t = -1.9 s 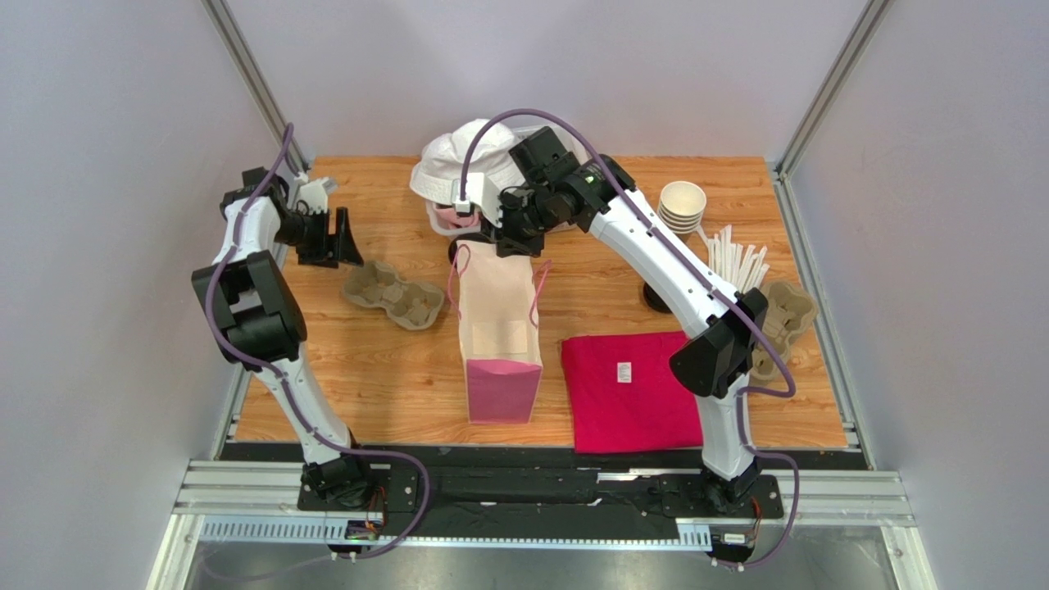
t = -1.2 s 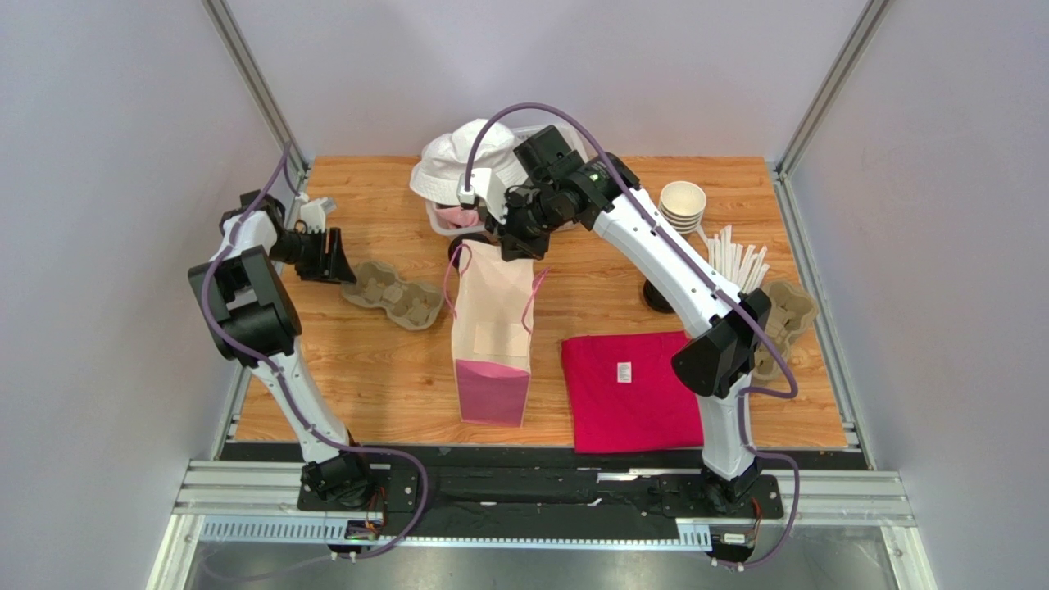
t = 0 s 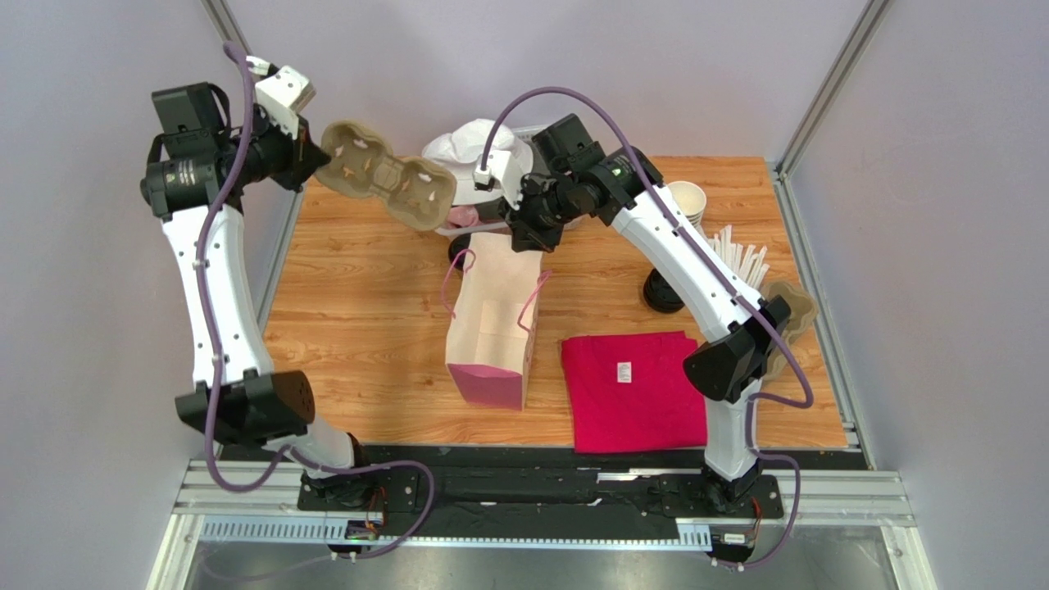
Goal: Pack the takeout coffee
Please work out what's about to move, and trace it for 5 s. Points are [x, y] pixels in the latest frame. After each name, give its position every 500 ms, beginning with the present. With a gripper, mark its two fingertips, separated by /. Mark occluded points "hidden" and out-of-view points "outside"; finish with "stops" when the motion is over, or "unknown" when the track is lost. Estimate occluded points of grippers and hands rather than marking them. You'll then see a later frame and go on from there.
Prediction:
paper bag with pink sides: [493, 320] [503, 307] [505, 307] [500, 306] [492, 307] [491, 313] [486, 324] [483, 332] [481, 336] stops
brown cardboard cup carrier: [387, 174] [412, 168] [472, 223] [496, 255] [496, 284] [489, 323] [484, 340] [481, 348] stops
robot's left gripper: [330, 157]/[330, 157] [339, 126]/[339, 126] [430, 177]/[430, 177] [465, 208]/[465, 208] [489, 239]/[489, 239] [497, 270]/[497, 270] [491, 297]/[491, 297] [487, 298]/[487, 298] [478, 296]/[478, 296] [482, 306]/[482, 306] [492, 312]/[492, 312]
robot's right gripper: [516, 248]/[516, 248] [532, 237]/[532, 237] [533, 239]/[533, 239] [532, 239]/[532, 239] [523, 240]/[523, 240] [514, 249]/[514, 249] [505, 258]/[505, 258] [505, 262]/[505, 262] stops

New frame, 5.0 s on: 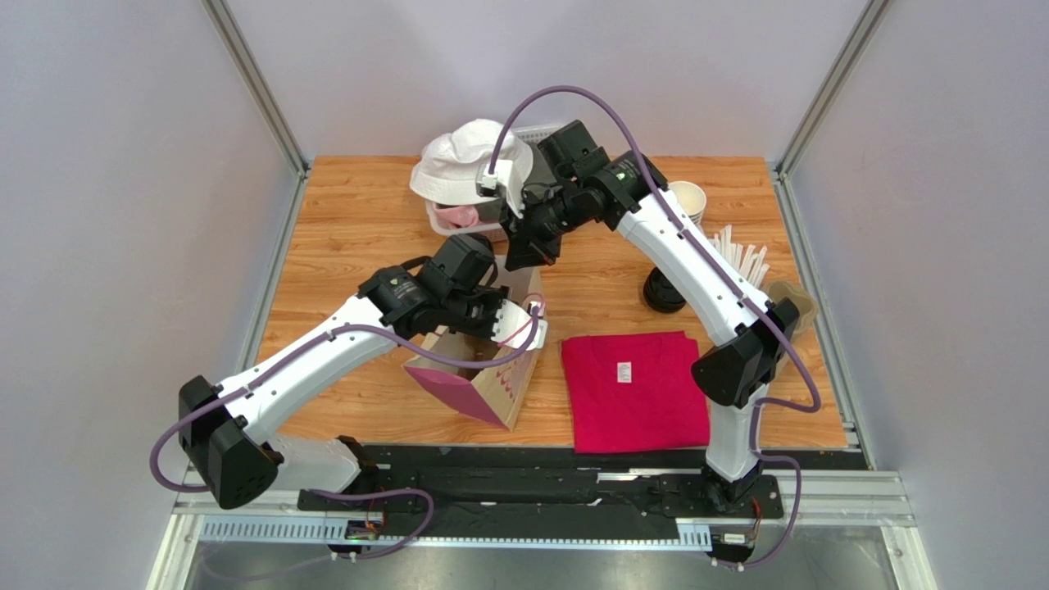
paper bag with pink sides: [479, 344] [479, 347] [485, 354] [494, 349] [500, 343] [510, 341] [514, 340] stops
brown cardboard cup carrier: [480, 352] [480, 354] [488, 359] [502, 351] [508, 347] [518, 346] stops
robot's left gripper: [492, 312]/[492, 312] [493, 315]/[491, 321] [497, 293]/[492, 322] [489, 266]/[490, 312] [455, 203]/[477, 257] [411, 179]/[450, 191] [443, 224]/[482, 234] [449, 234]/[485, 245] [453, 240]/[488, 252] stops
robot's right gripper: [508, 267]/[508, 267] [506, 268]/[506, 268] [507, 273]/[507, 273] [512, 270]/[512, 270] [520, 267]/[520, 267] [539, 274]/[539, 274] [545, 270]/[545, 270] stops

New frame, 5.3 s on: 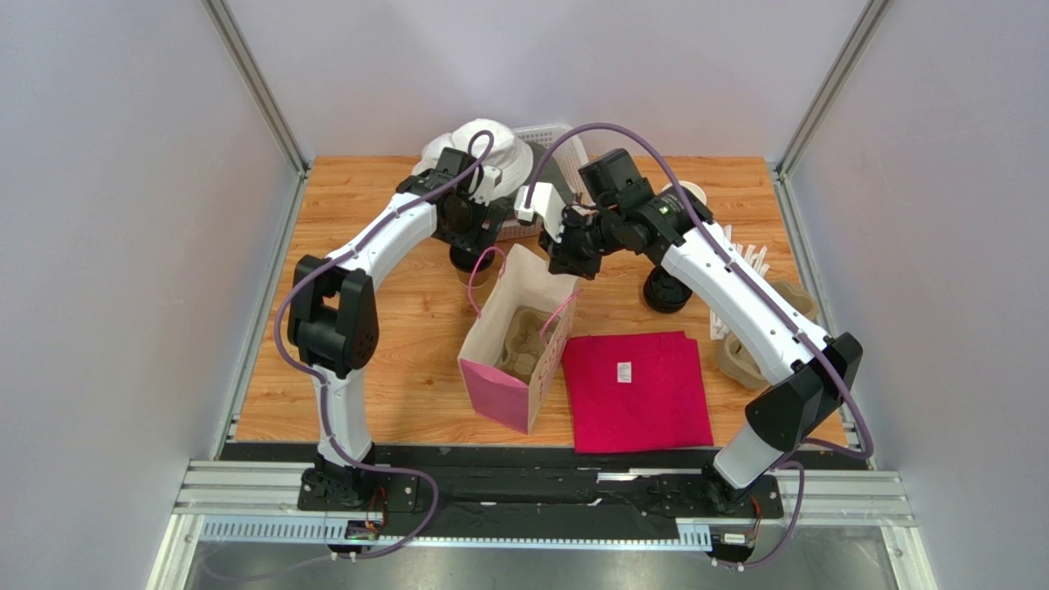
brown cardboard cup carrier: [524, 344] [524, 344] [527, 344] [524, 346] [524, 345] [523, 344] [517, 344] [513, 348] [513, 349] [506, 348] [500, 348]
brown coffee cup with black lid: [470, 261] [462, 267] [451, 275] [448, 210] [467, 198] [495, 247] [511, 274] [513, 297] [523, 300] [519, 283] [505, 315]
robot's left gripper: [456, 242]/[490, 255] [448, 249]/[481, 261] [436, 260]/[470, 272] [421, 197]/[458, 211] [435, 161]/[468, 198] [467, 215]/[485, 265] [504, 245]/[516, 293] [507, 263]/[516, 310] [526, 269]/[522, 318] [528, 235]/[523, 288] [517, 293]/[506, 338]
robot's right gripper: [552, 271]/[552, 271] [550, 269]/[550, 269] [549, 270]/[549, 270] [548, 268]/[548, 268] [545, 265]/[545, 265] [540, 261]/[540, 261] [538, 260]/[538, 260] stops

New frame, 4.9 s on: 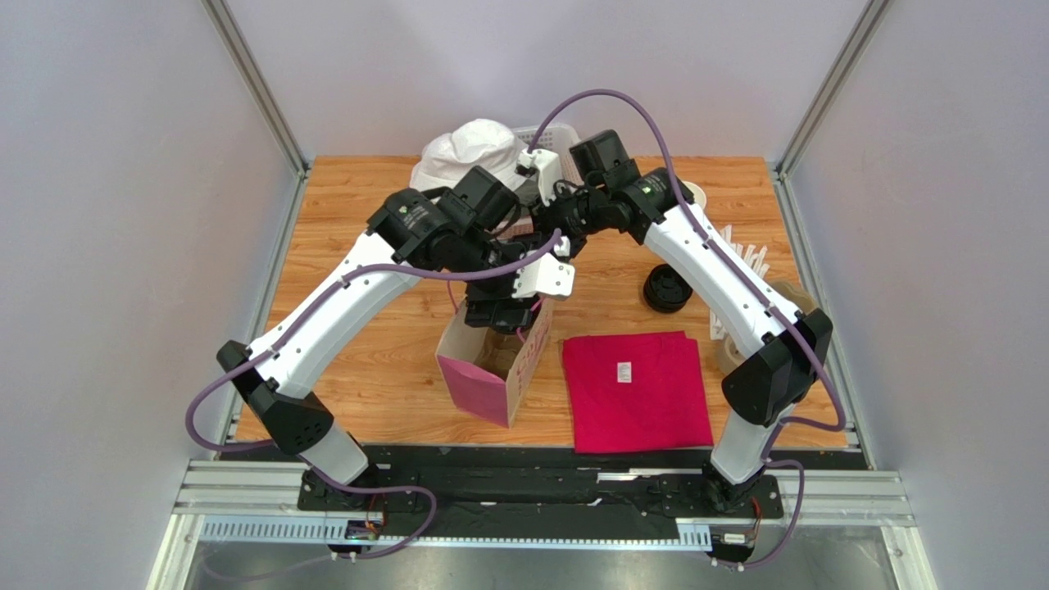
brown coffee cup with black lid: [506, 313] [500, 323] [495, 326] [493, 331] [499, 328] [502, 323] [494, 315] [485, 317] [484, 321] [492, 306] [495, 296]
robot's left gripper: [521, 282]/[511, 328] [503, 292]/[492, 338] [501, 295]/[489, 342] [499, 299]/[487, 346] [515, 297]/[500, 342] [522, 295]/[504, 338] [508, 284]/[492, 331] [493, 292]/[479, 337] [495, 293]/[480, 338] [509, 269]/[493, 316] [517, 258]/[497, 305]
robot's right gripper: [529, 260]/[529, 260] [557, 292]/[563, 286] [532, 260]/[546, 232] [511, 268]/[513, 262] [513, 267]/[513, 267] [517, 261]/[517, 261] [543, 255]/[543, 255] [546, 280]/[547, 279] [527, 266]/[546, 245] [522, 266]/[527, 261] [521, 261]/[521, 261]

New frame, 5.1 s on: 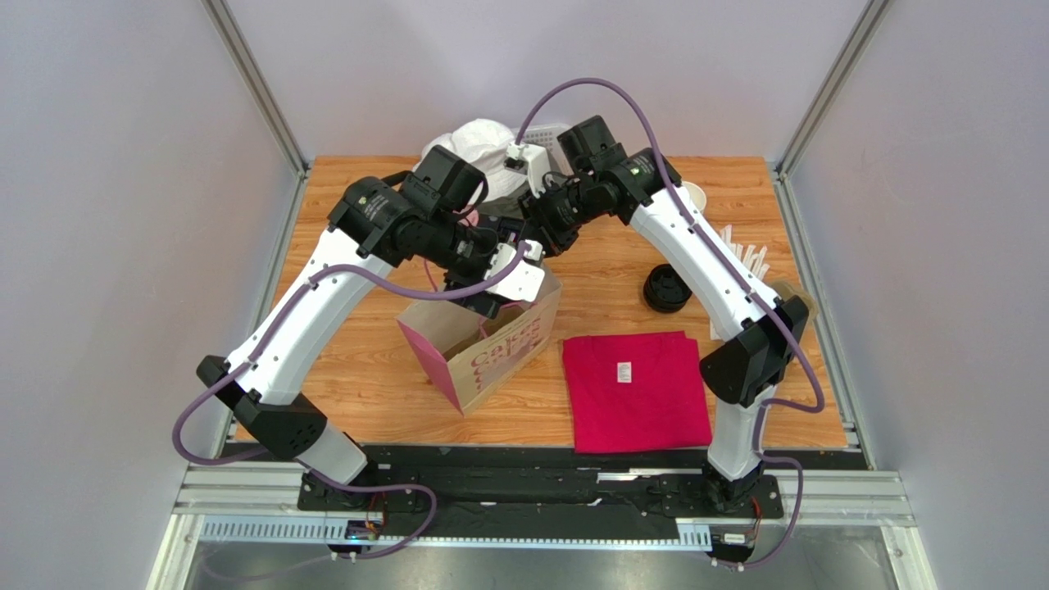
paper bag with pink sides: [480, 334] [485, 334] [487, 334] [488, 335] [487, 336] [483, 332] [486, 305] [490, 292] stops
brown cardboard cup carrier: [485, 344] [488, 344] [490, 344] [490, 345] [489, 344] [487, 340] [492, 315] [498, 304] stops
brown coffee cup with black lid: [495, 295] [486, 294] [475, 313] [471, 321] [468, 322] [464, 323] [460, 313] [458, 310] [457, 303] stops
robot's left gripper: [516, 254]/[497, 302] [500, 248]/[485, 299] [483, 285]/[468, 333] [477, 291]/[463, 339] [475, 291]/[461, 338] [463, 301]/[452, 347] [453, 292]/[450, 338] [449, 278]/[456, 326] [447, 272]/[458, 319] [443, 271]/[453, 319] [446, 261]/[457, 311]
robot's right gripper: [522, 260]/[522, 260] [529, 260]/[529, 260] [535, 266]/[537, 264] [517, 249]/[531, 221] [487, 269]/[489, 237] [493, 257]/[493, 257] [509, 243]/[509, 243] [512, 244]/[512, 244] [519, 252]/[519, 252] stops

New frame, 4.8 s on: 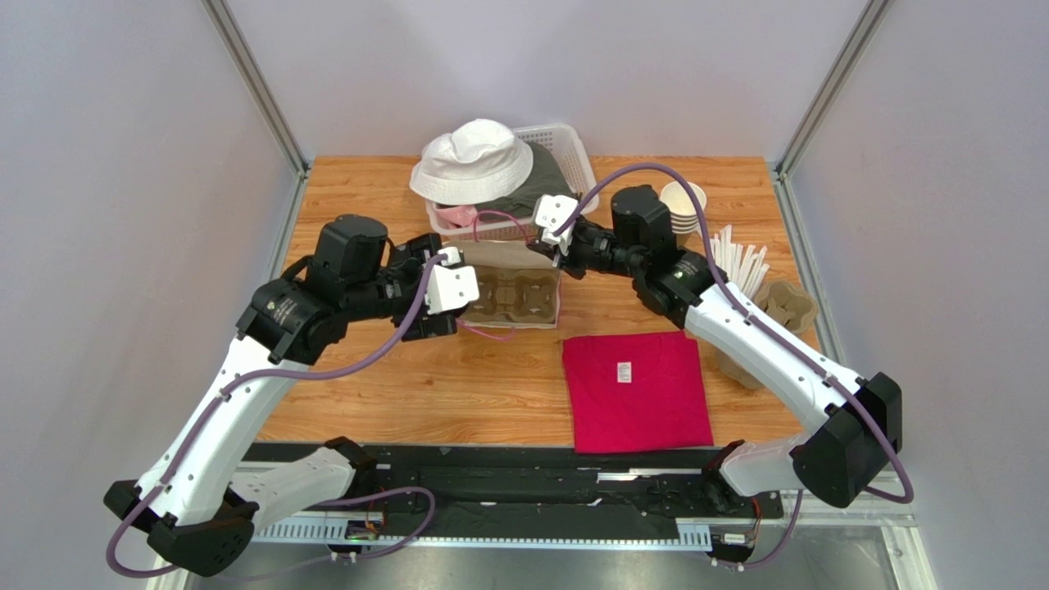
paper bag with pink sides: [495, 287] [497, 301] [498, 305] [487, 309] [480, 315] [475, 320] [475, 320] [475, 318] [475, 313] [475, 306] [480, 293]
brown cardboard cup carrier: [506, 297] [503, 313] [506, 310] [496, 307] [492, 317] [488, 320] [488, 320] [488, 318] [488, 313] [489, 306] [493, 293]
brown coffee cup with black lid: [449, 302] [464, 300] [464, 306] [462, 313] [460, 320] [457, 323] [457, 323] [456, 321] [459, 315] [465, 308] [470, 295]
robot's left gripper: [441, 264]/[451, 314] [460, 263]/[469, 311] [459, 271]/[465, 318] [461, 285]/[462, 330] [462, 282]/[460, 326] [463, 289]/[459, 333] [462, 297]/[458, 340] [460, 287]/[459, 330] [457, 284]/[457, 326] [462, 275]/[464, 316] [465, 265]/[469, 305]
robot's right gripper: [528, 247]/[528, 247] [516, 264]/[516, 264] [520, 267]/[520, 267] [514, 275]/[514, 275] [512, 280]/[512, 280] [513, 287]/[514, 283] [505, 286]/[506, 282] [504, 291]/[504, 291] [507, 287]/[507, 287] [511, 278]/[511, 278] [514, 262]/[514, 262]

